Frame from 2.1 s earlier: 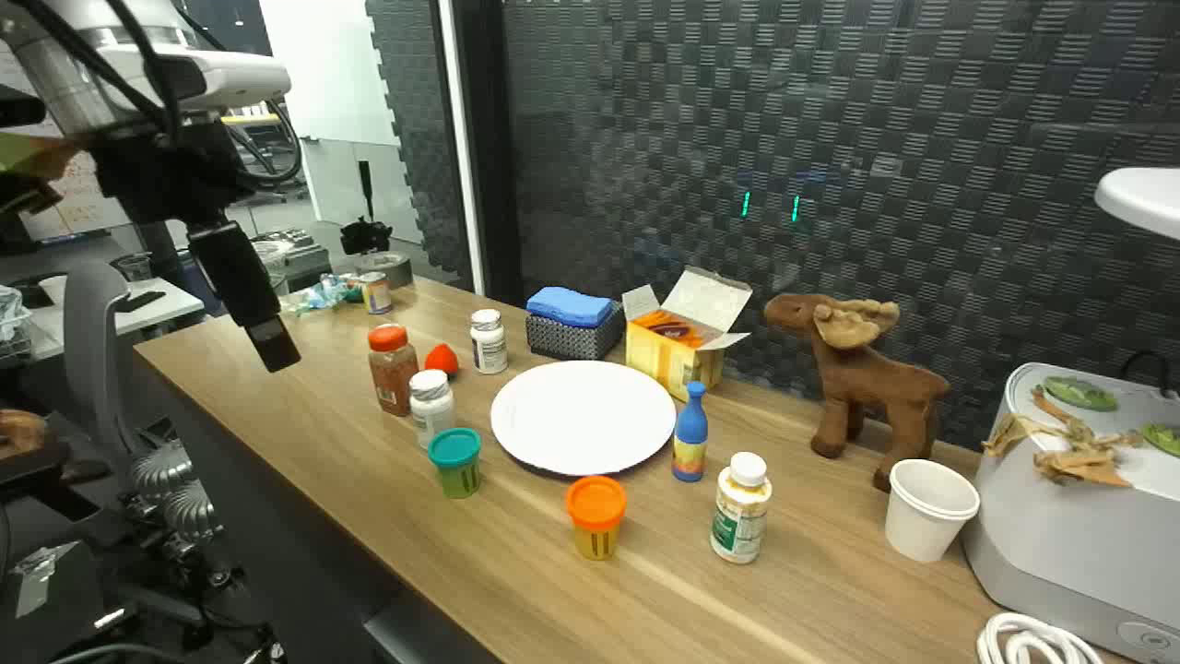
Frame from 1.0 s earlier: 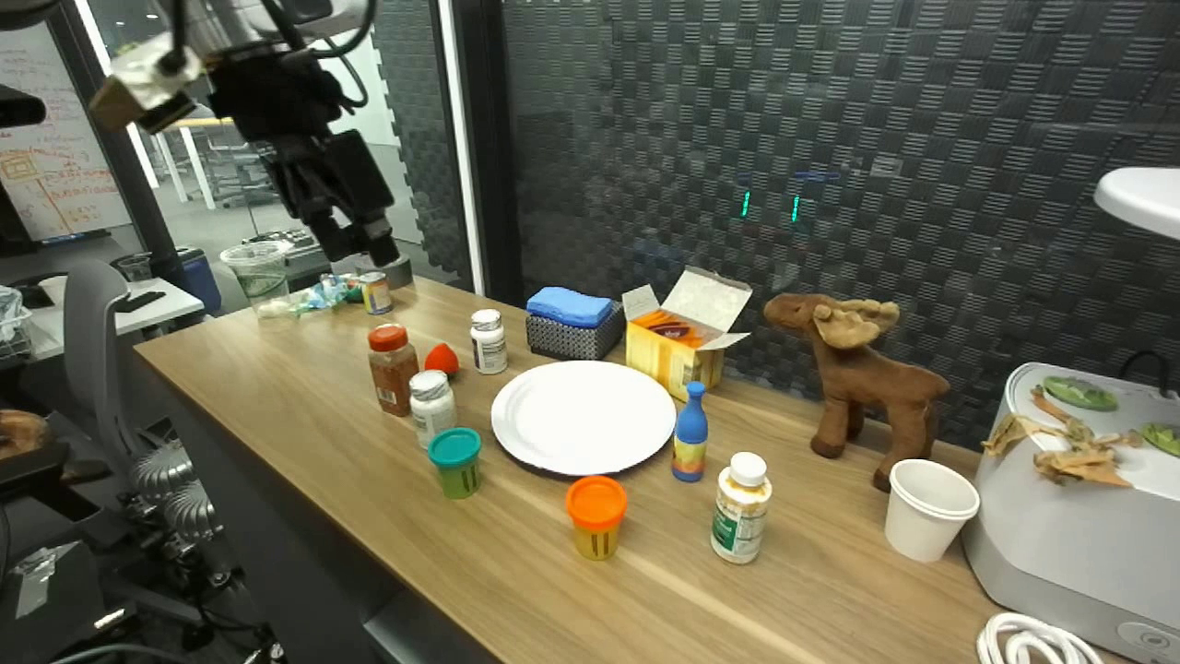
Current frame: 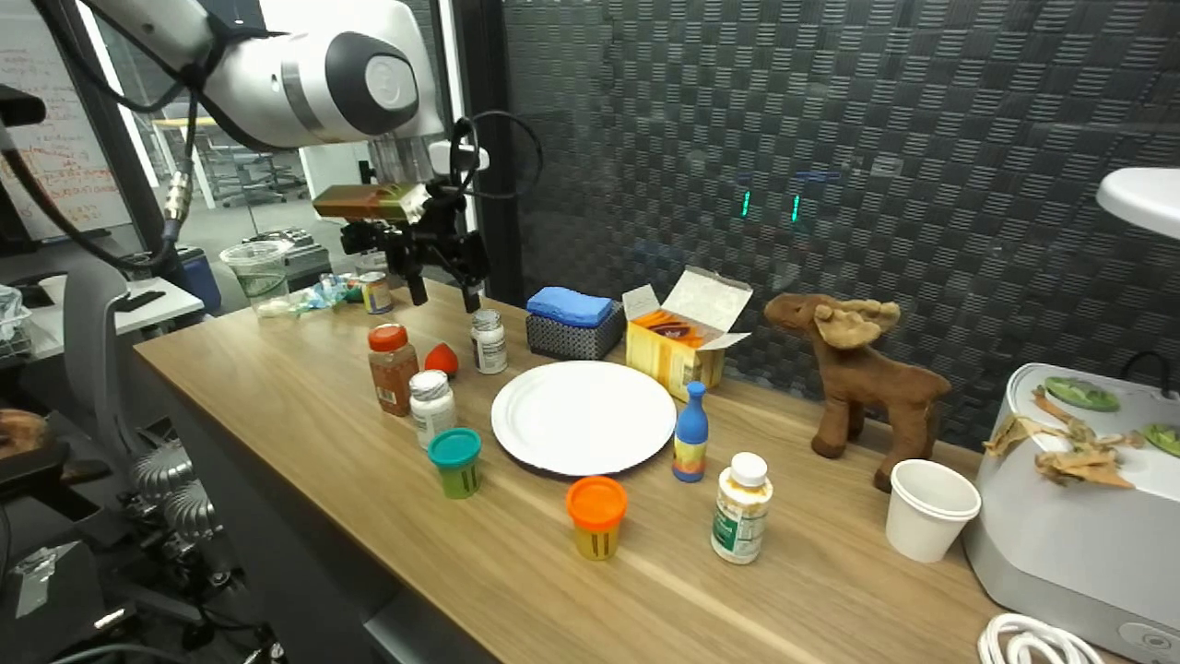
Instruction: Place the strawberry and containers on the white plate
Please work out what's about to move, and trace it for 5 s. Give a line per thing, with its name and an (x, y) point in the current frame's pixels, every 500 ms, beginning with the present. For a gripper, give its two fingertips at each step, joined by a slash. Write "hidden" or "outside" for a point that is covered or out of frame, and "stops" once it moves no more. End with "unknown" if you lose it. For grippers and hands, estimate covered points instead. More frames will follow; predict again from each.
small white pill bottle: (489, 341) (485, 341) (481, 341) (507, 340) (554, 338) (585, 349) (597, 374) stops
gripper: (473, 309)/(423, 304) (508, 318)/(461, 314) (497, 322)/(473, 319) (493, 306)/(471, 303) (563, 289)/(539, 285) (597, 338)/(573, 331) (608, 358)/(587, 347) (601, 310)/(557, 298) (495, 273)/(453, 266) (457, 334)/(411, 326) (452, 360)/(402, 348)

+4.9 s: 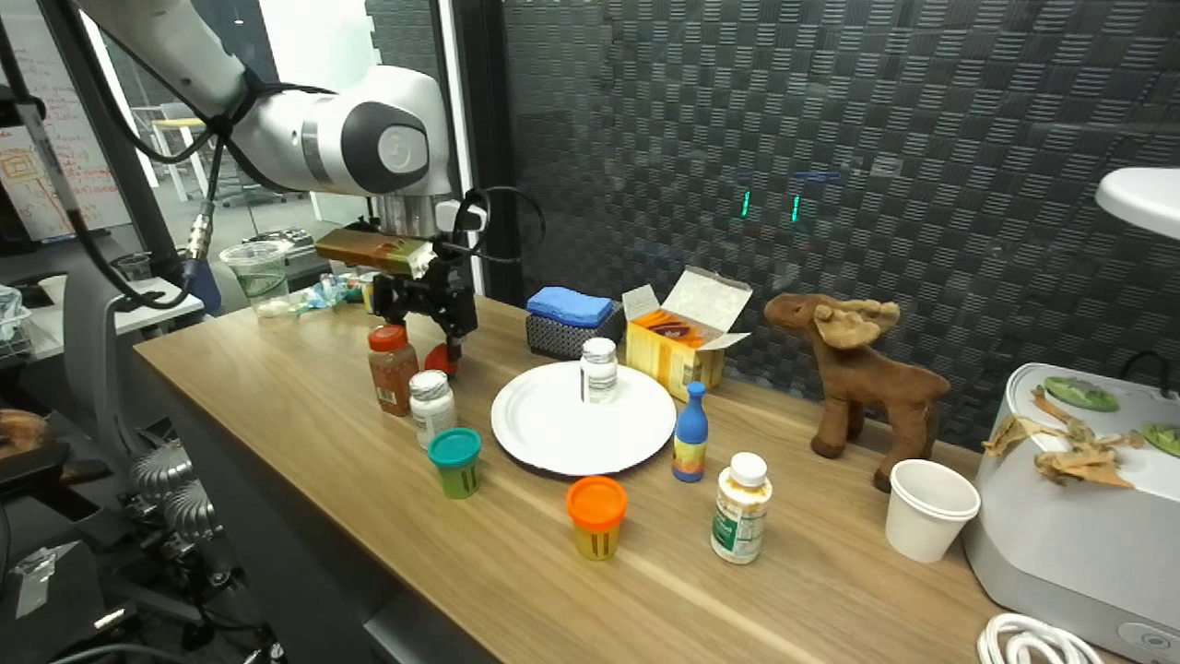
red toy strawberry: (441, 361) (458, 350) (475, 338) (493, 327) (529, 342) (543, 371) (567, 379) stops
gripper: (453, 359)/(403, 347) (443, 369)/(416, 363) (452, 368)/(426, 363) (503, 333)/(478, 329) (537, 352)/(512, 346) (550, 383)/(527, 377) (574, 387)/(551, 382) (580, 380)/(547, 373) (576, 349)/(529, 341) (496, 313)/(452, 307) (414, 317)/(366, 311)

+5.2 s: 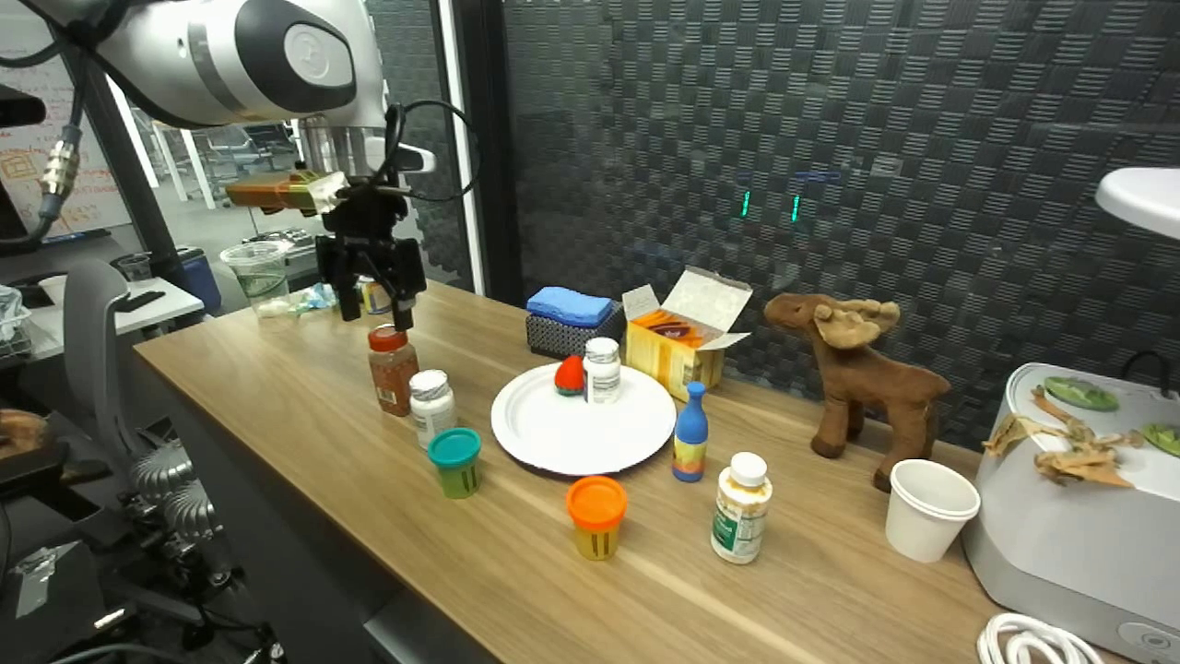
spice jar with red lid: (395, 371) (395, 371) (395, 371) (397, 369) (427, 354) (493, 335) (521, 353) (538, 374) stops
gripper: (405, 327)/(355, 319) (414, 340)/(360, 326) (423, 347)/(368, 333) (409, 354)/(380, 346) (438, 338)/(410, 329) (507, 320)/(481, 309) (531, 339)/(505, 331) (547, 357)/(522, 350) (545, 351)/(519, 344) (545, 349)/(516, 343) (558, 341)/(502, 333)

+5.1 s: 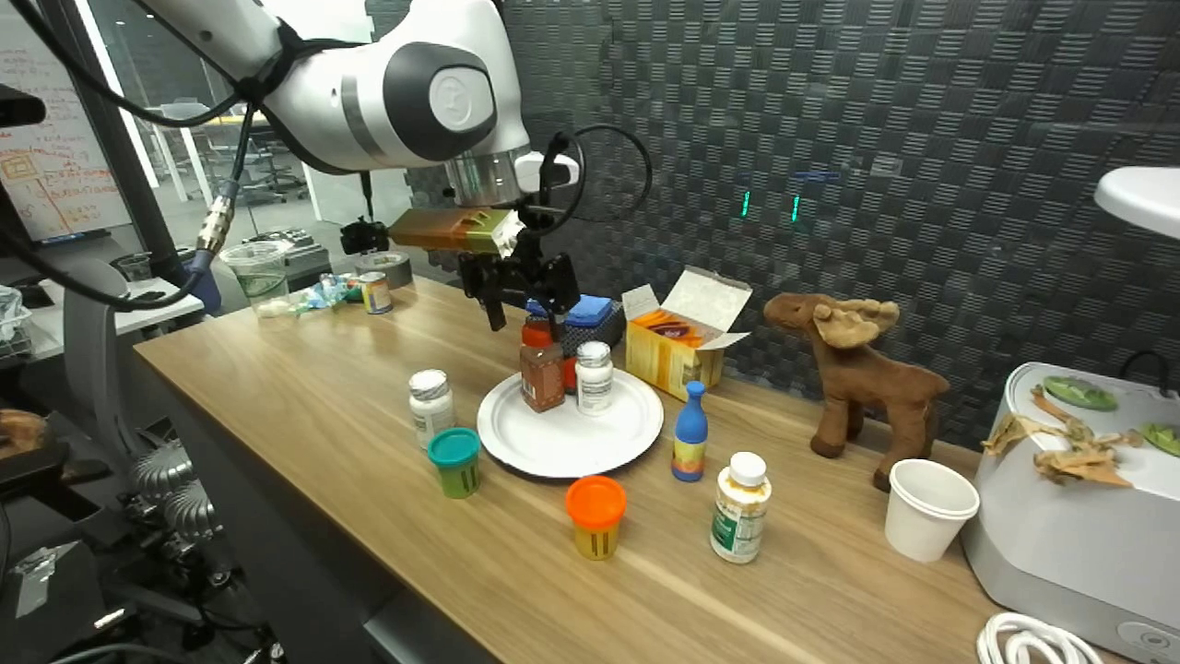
white pill bottle with green print: (433, 409) (433, 409) (433, 409) (433, 409) (435, 407) (448, 395) (490, 386) (531, 380) (551, 383) stops
gripper: (558, 338)/(501, 329) (525, 300)/(476, 288) (450, 355)/(418, 334) (439, 390)/(409, 365) (431, 403)/(414, 387) (438, 392)/(424, 378) (482, 368)/(468, 354) (534, 376)/(516, 359) (555, 376)/(533, 361) (559, 384)/(534, 371) (571, 381)/(522, 360)

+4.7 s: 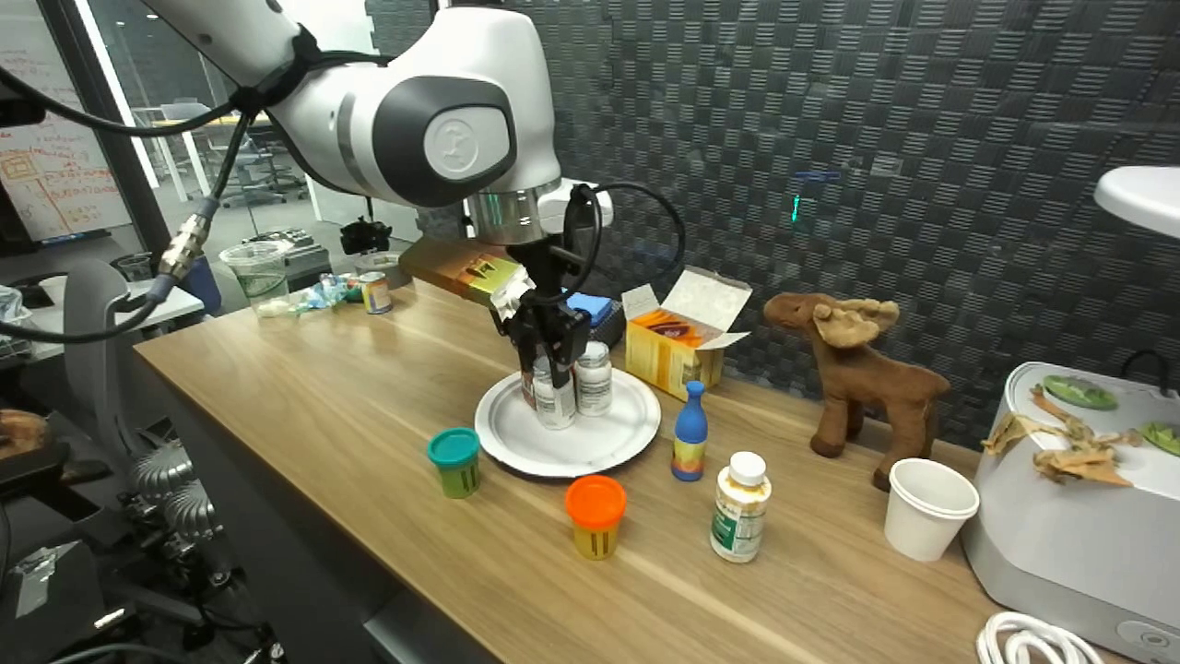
green tub with teal lid: (455, 461) (455, 461) (455, 461) (455, 461) (455, 461) (455, 463) (455, 459) (454, 454) (472, 416) (492, 386) (498, 404)
gripper: (560, 384)/(531, 371) (576, 375)/(520, 353) (560, 374)/(507, 348) (482, 407)/(450, 369) (466, 448)/(448, 403) (454, 469)/(441, 421) (459, 474)/(447, 429) (461, 471)/(454, 444) (476, 412)/(461, 394) (513, 384)/(489, 372) (514, 405)/(486, 392)

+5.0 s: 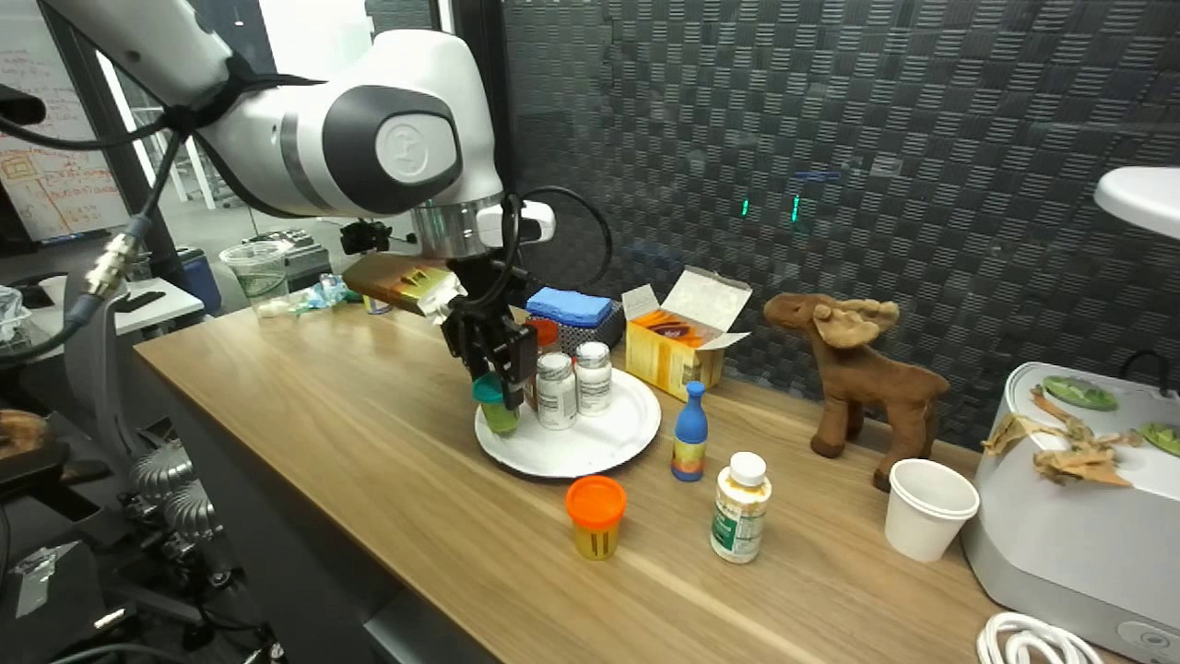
yellow tub with orange lid: (596, 516) (596, 516) (596, 516) (596, 516) (596, 516) (596, 516) (596, 516) (596, 519) (597, 521) (596, 517) (575, 415)
gripper: (514, 405)/(486, 392) (516, 401)/(485, 391) (531, 401)/(500, 393) (539, 400)/(494, 391) (542, 384)/(484, 375) (601, 404)/(537, 385) (624, 467)/(558, 437) (615, 517)/(550, 479) (610, 538)/(559, 506) (615, 545)/(579, 519) (592, 430)/(556, 420)

